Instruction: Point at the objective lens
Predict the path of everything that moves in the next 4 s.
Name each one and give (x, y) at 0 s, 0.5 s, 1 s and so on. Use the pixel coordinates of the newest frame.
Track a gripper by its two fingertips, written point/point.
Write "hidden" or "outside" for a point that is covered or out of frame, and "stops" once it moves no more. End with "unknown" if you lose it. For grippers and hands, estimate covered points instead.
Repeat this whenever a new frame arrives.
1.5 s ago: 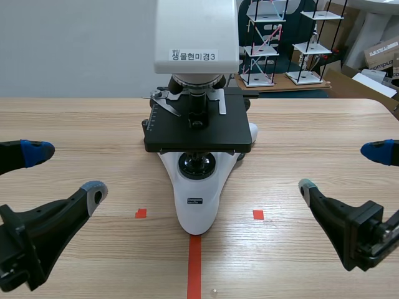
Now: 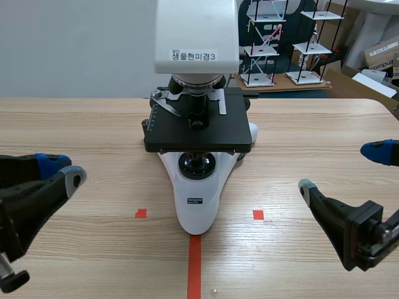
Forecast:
left gripper: (69, 160)/(81, 169) (85, 129)/(92, 135) (115, 109)/(120, 114) (138, 116)/(142, 120) (147, 109)/(152, 112) (146, 103)/(150, 107) stops

